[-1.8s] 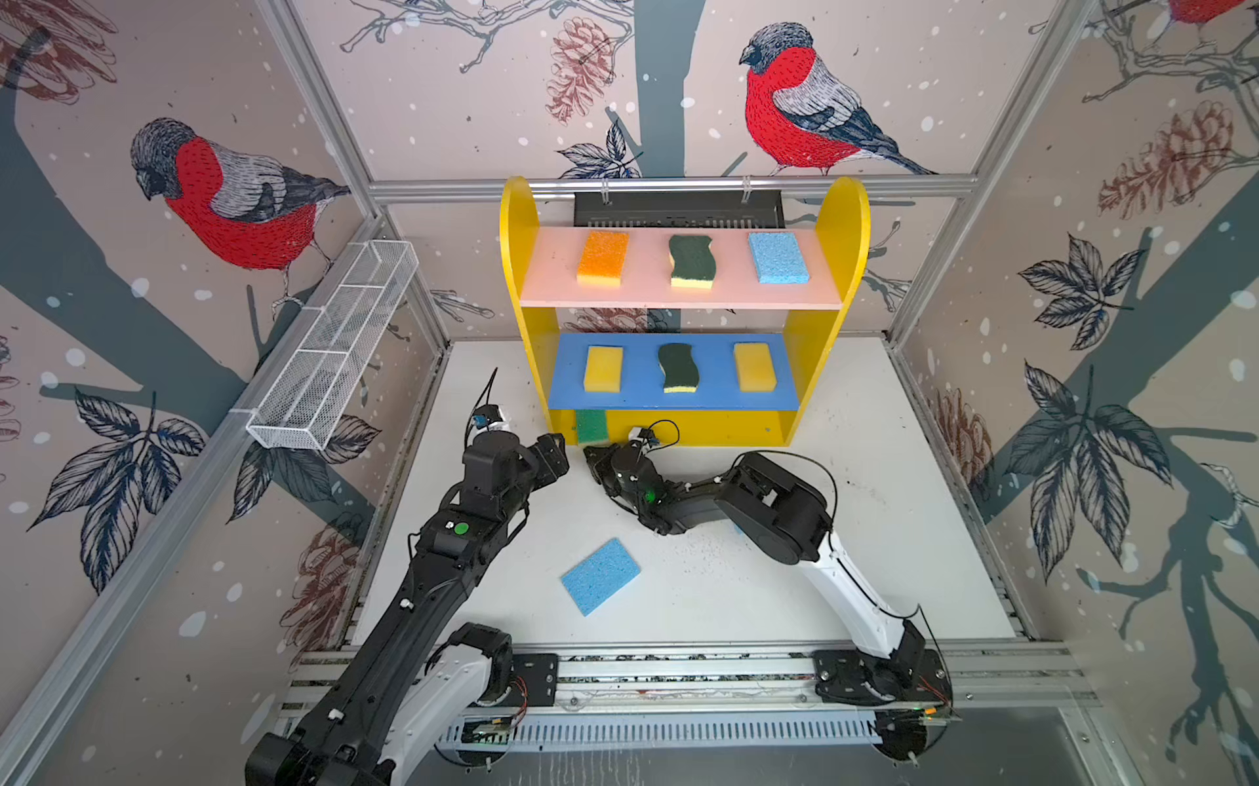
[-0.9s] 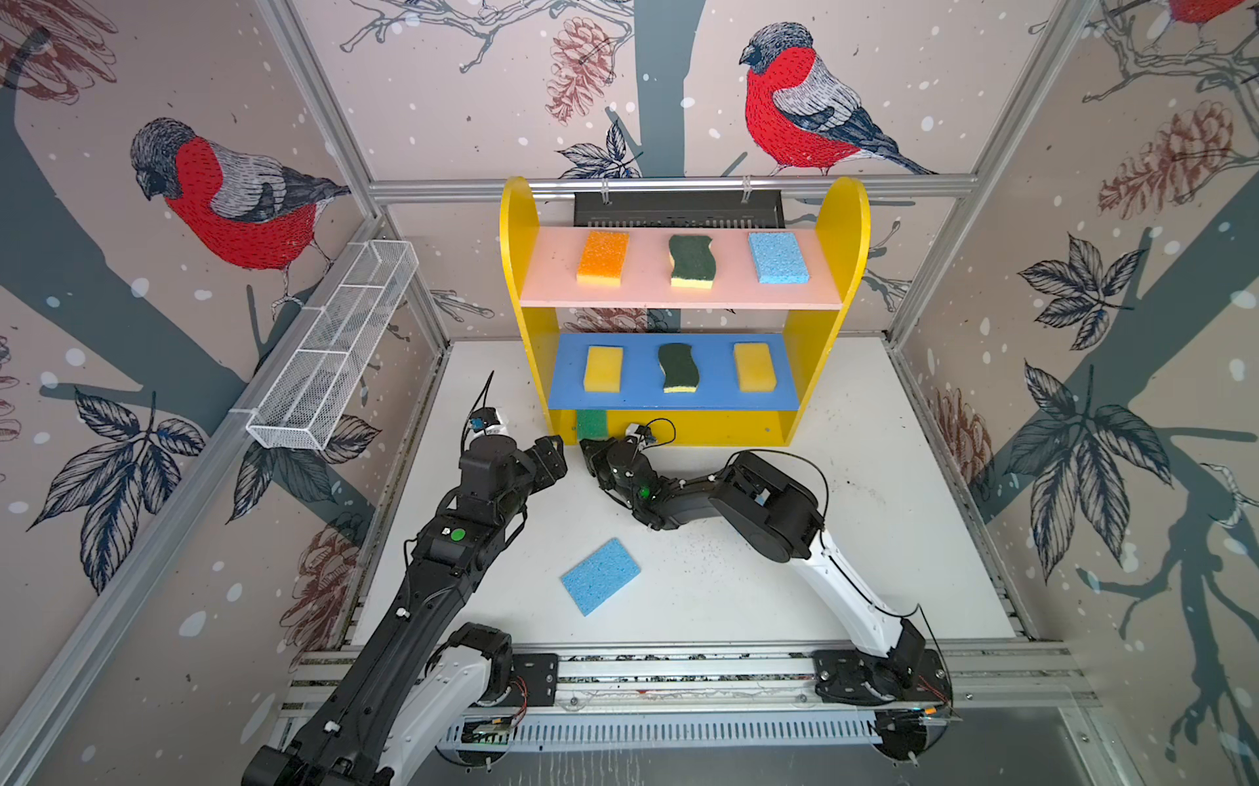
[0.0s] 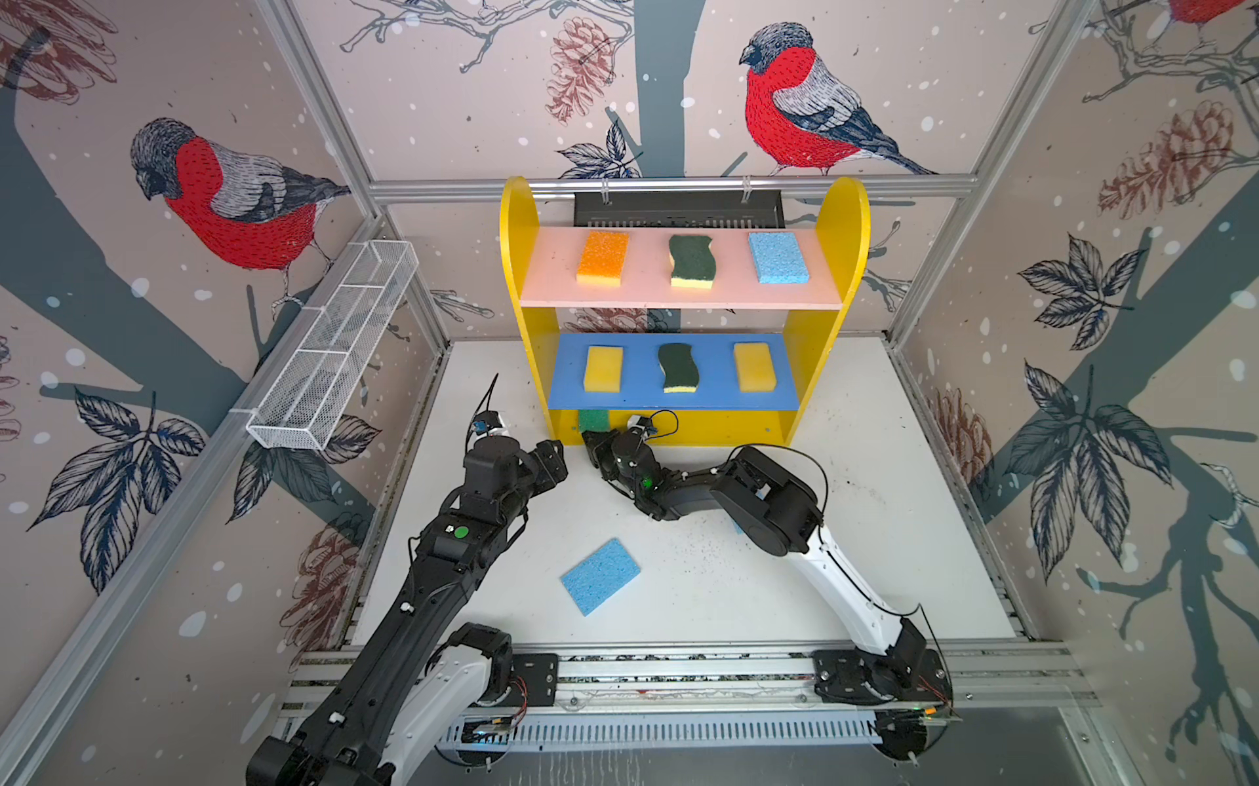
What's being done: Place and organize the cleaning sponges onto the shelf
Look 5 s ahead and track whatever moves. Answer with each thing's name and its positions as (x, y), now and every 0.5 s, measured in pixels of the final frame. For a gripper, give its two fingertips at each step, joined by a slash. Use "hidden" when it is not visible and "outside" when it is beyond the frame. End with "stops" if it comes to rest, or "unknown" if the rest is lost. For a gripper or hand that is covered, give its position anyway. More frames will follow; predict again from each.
robot's left gripper: (524, 460)/(560, 444) (525, 462)/(560, 445) (525, 463)/(560, 447) (524, 462)/(559, 446) (521, 462)/(557, 446) (524, 470)/(560, 455) (532, 487)/(568, 472) (546, 507)/(583, 496) (549, 519)/(588, 510) (564, 543)/(600, 538) (583, 571)/(604, 570)
robot's right gripper: (584, 434)/(585, 436) (584, 431)/(585, 433) (585, 432)/(586, 434) (588, 432)/(589, 435) (589, 445)/(592, 450) (606, 472)/(611, 477) (625, 477)/(640, 481) (669, 481)/(698, 485) (727, 471)/(760, 483) (750, 470)/(783, 485) (750, 476)/(783, 490)

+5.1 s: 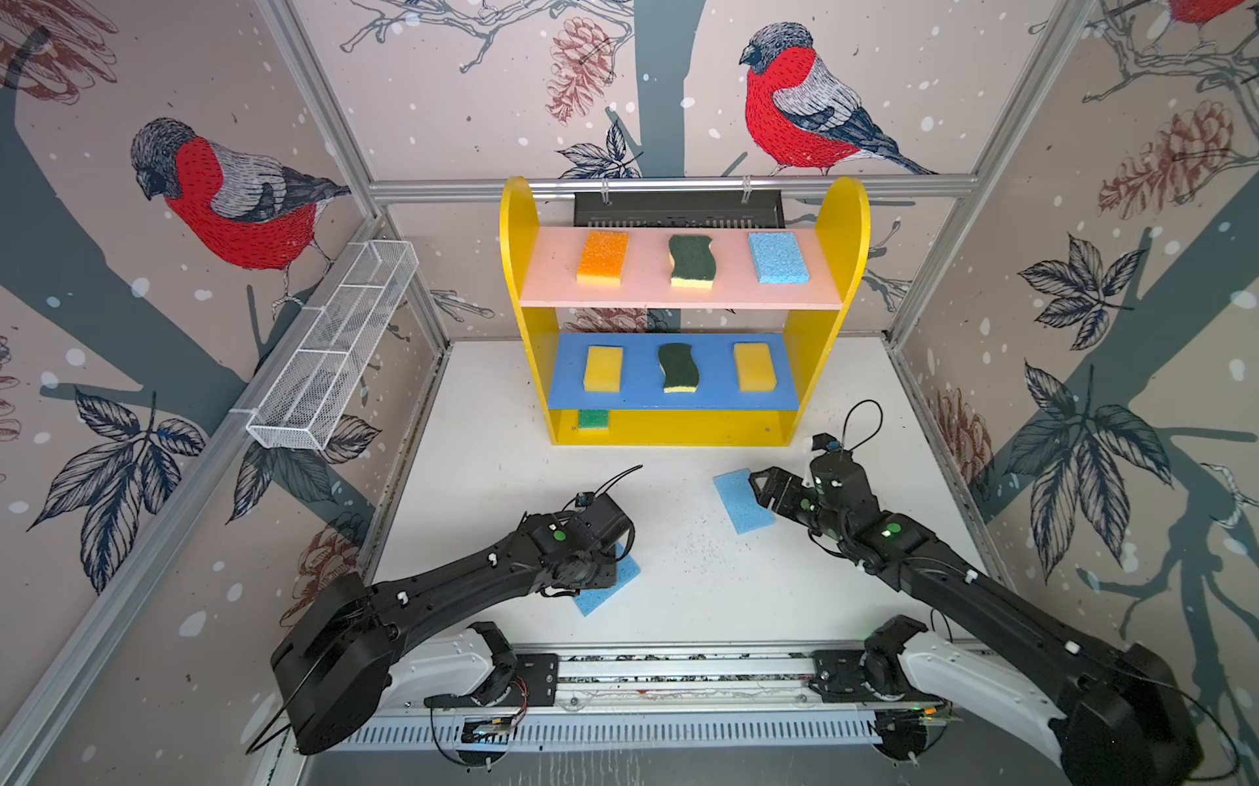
blue sponge: (600, 576) (608, 572) (645, 542) (645, 540) (645, 538) (645, 538) (647, 538) (657, 538) (671, 534) stops
robot's left gripper: (588, 572)/(607, 571) (605, 567)/(622, 567) (643, 534)/(660, 533) (667, 506)/(685, 506) (604, 531)/(644, 532) (601, 528)/(641, 528) (610, 533)/(648, 535) (623, 546)/(659, 548) (637, 546)/(679, 555) (642, 554)/(688, 568) (644, 548)/(689, 561)
robot's right gripper: (751, 477)/(784, 491) (753, 479)/(786, 494) (766, 480)/(799, 496) stops

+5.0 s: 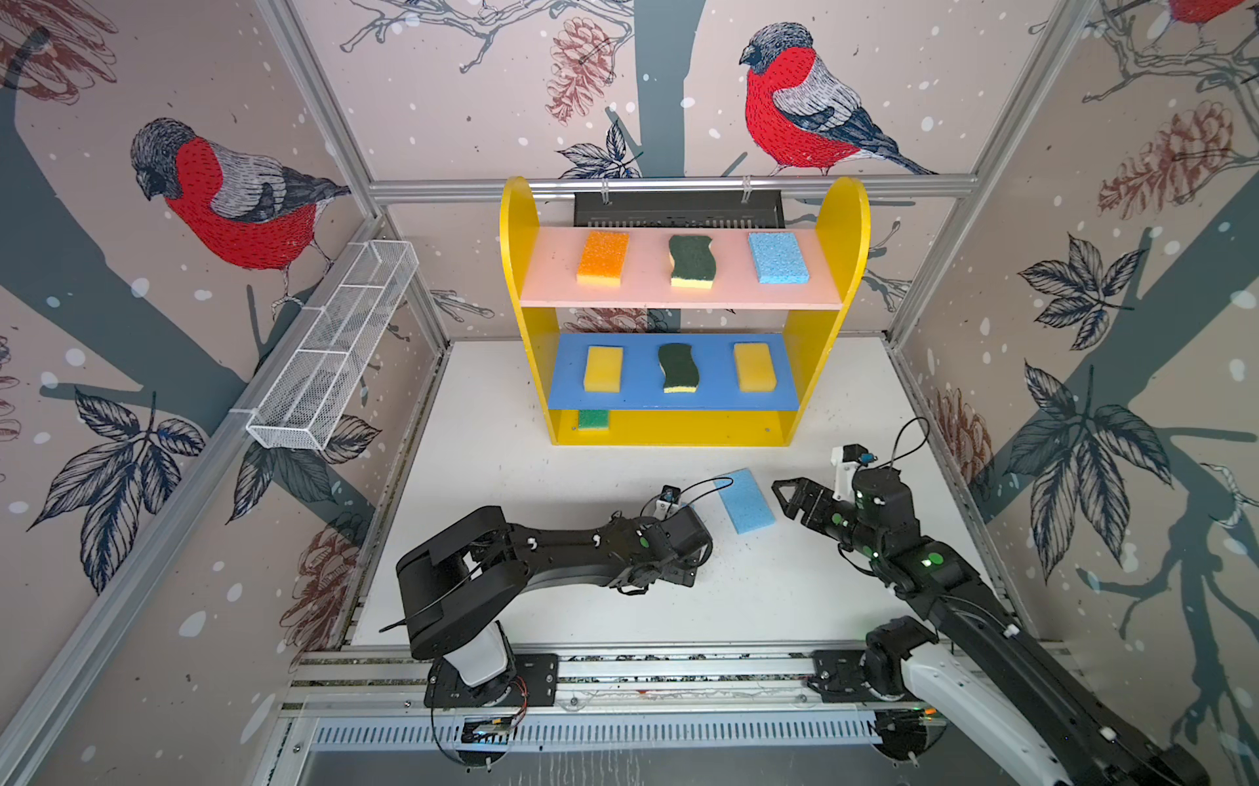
blue sponge: (673, 533) (674, 530) (673, 528) (668, 518) (665, 489) (665, 459) (665, 430) stops
robot's left gripper: (644, 548)/(689, 561) (649, 550)/(691, 564) (651, 553)/(683, 563) (654, 547)/(681, 554) (652, 510)/(679, 515) (654, 475)/(680, 479) (653, 455)/(679, 458) (653, 445)/(679, 448) (656, 439)/(682, 441) stops

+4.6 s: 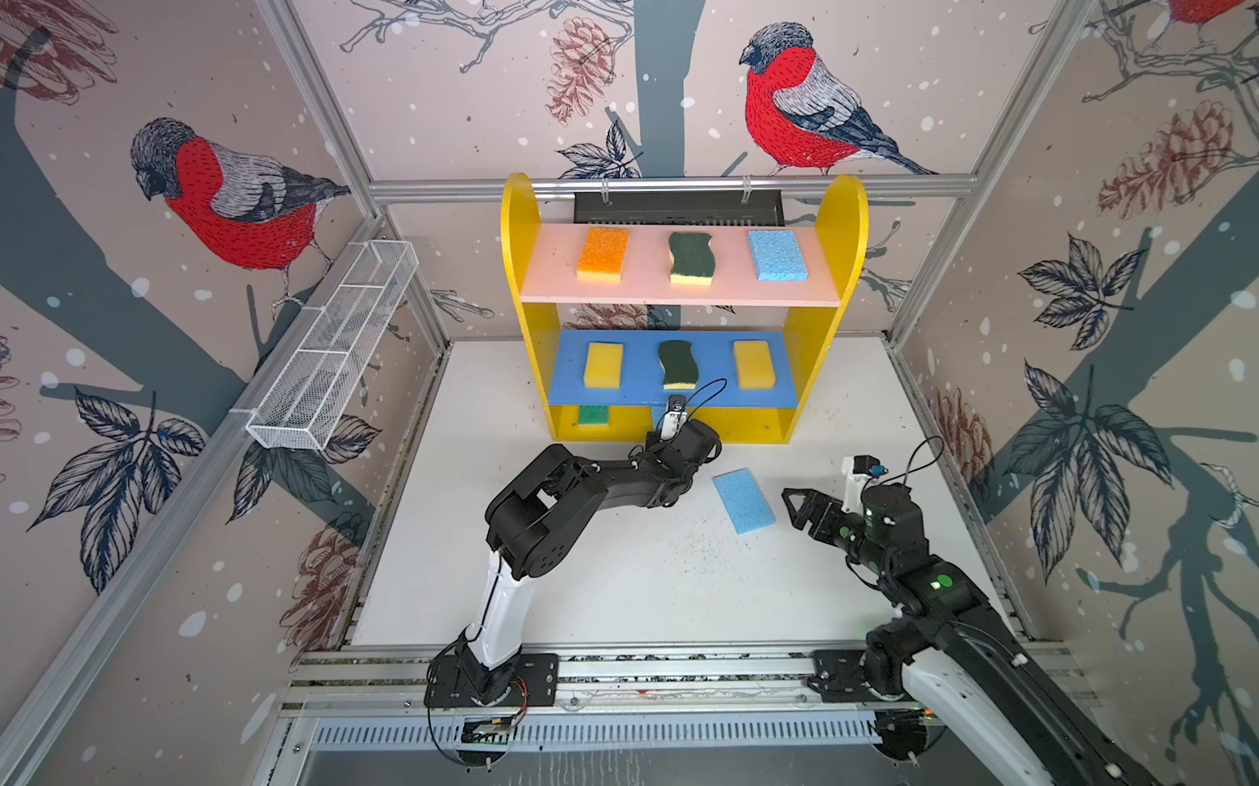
robot's left gripper: (658, 435)/(686, 437) (656, 434)/(684, 435) (656, 431)/(686, 433) (655, 431)/(688, 433) (657, 428)/(692, 431) (650, 430)/(687, 434) (625, 447)/(659, 449) (594, 447)/(630, 445) (585, 446)/(621, 442) stops
robot's right gripper: (784, 492)/(818, 505) (784, 495)/(817, 508) (785, 495)/(817, 508) (786, 495)/(818, 508) (787, 495)/(819, 508) (785, 494)/(816, 506) (741, 506)/(748, 509) (680, 471)/(681, 472) (666, 462)/(667, 463) (671, 459)/(672, 461) (671, 451)/(672, 452)

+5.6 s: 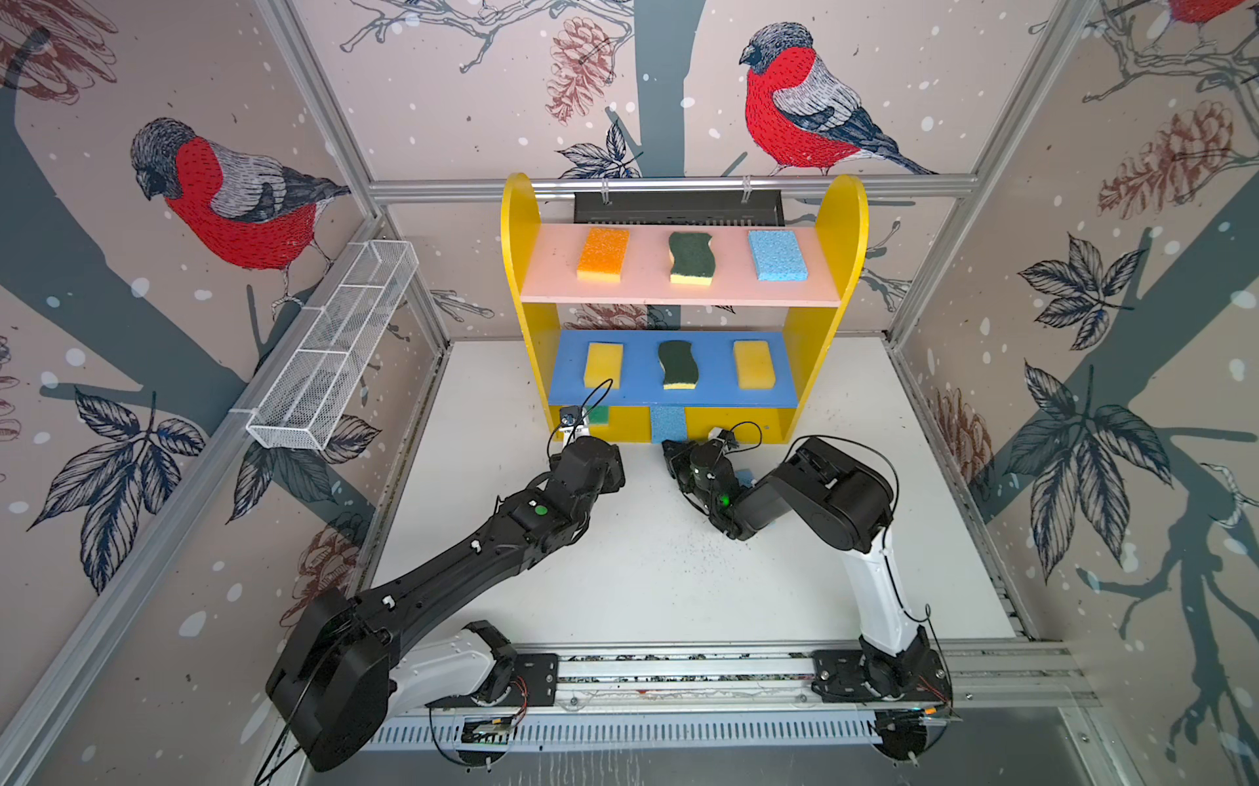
robot's left gripper: (579, 453)/(615, 448) (577, 458)/(613, 453) (581, 462)/(615, 457) (576, 460)/(613, 455) (582, 475)/(625, 473) (647, 495)/(696, 490) (688, 508)/(736, 500) (716, 522)/(763, 517) (734, 522)/(783, 518) stops
robot's right gripper: (664, 443)/(664, 444) (665, 436)/(665, 437) (665, 429)/(665, 430) (667, 446)/(668, 447) (672, 435)/(683, 443) (767, 441)/(795, 455) (813, 451)/(848, 475) (830, 459)/(869, 490) (838, 465)/(876, 498) stops

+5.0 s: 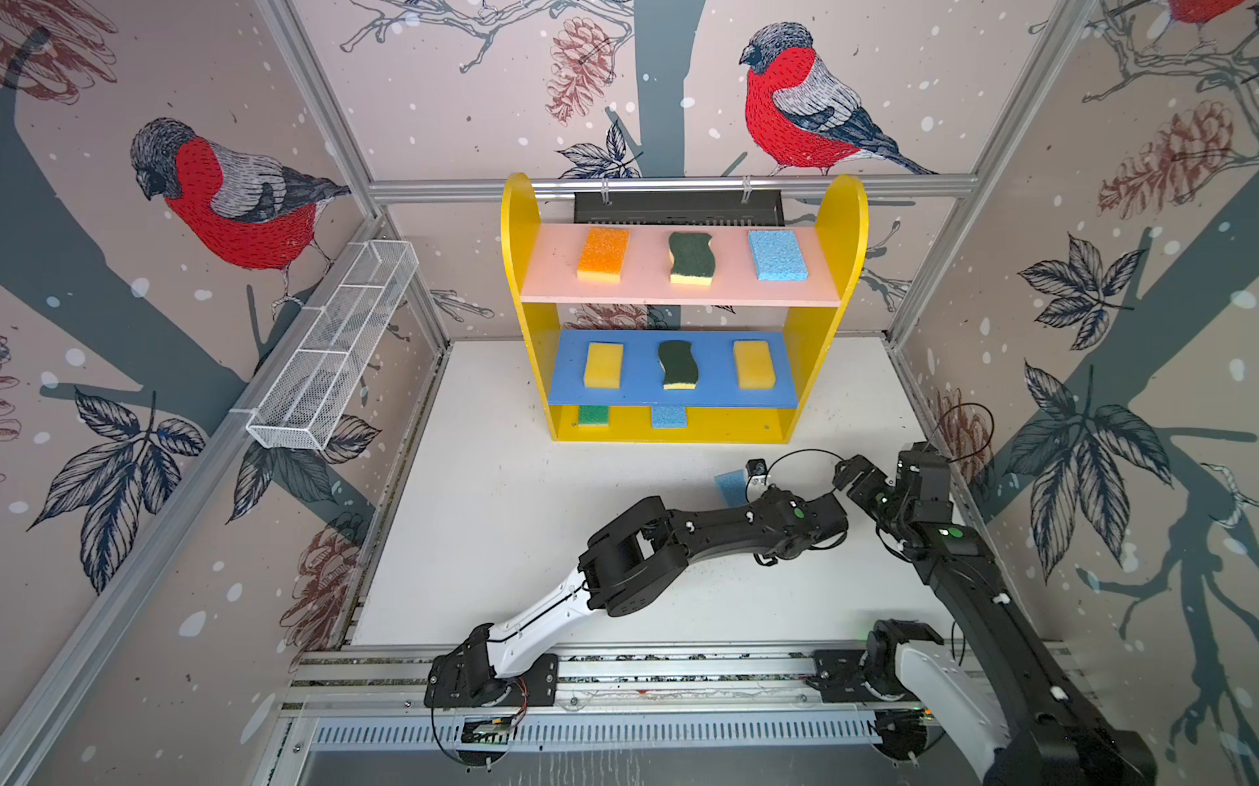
blue sponge: (744, 501) (735, 495) (730, 487) (731, 469) (734, 447) (739, 428) (742, 421) stops
robot's left gripper: (727, 522)/(771, 518) (704, 522)/(747, 520) (715, 515)/(754, 518) (709, 510)/(740, 515) (722, 470)/(752, 474) (728, 449)/(758, 452) (731, 441)/(762, 443) (732, 440)/(762, 443) (732, 438)/(762, 440) stops
robot's right gripper: (839, 465)/(877, 498) (838, 466)/(877, 499) (840, 471)/(877, 505) (832, 481)/(869, 514) (823, 487)/(857, 518) (817, 488)/(851, 517) (813, 491)/(847, 519) stops

